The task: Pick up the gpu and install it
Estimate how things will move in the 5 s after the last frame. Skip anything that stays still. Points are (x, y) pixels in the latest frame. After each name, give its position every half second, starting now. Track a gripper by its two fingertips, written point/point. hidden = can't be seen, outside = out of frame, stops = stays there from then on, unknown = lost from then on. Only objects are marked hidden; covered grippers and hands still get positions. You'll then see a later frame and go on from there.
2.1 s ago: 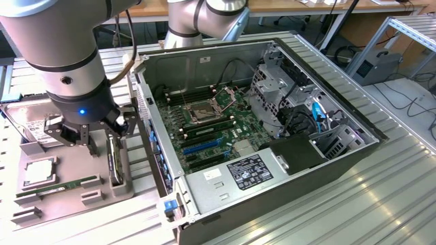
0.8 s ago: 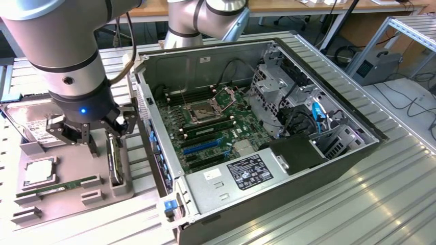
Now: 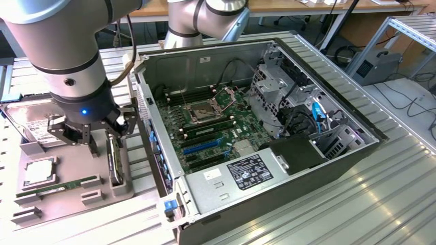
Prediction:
gripper: (120, 145)/(97, 150) (120, 144)/(97, 149) (120, 143)/(97, 148) (120, 142)/(98, 147) (121, 142)/(98, 146) (121, 142)/(98, 147) (121, 143)/(99, 148) (121, 144)/(99, 148) (121, 144)/(99, 149) (119, 145)/(102, 148) (115, 146)/(106, 148)

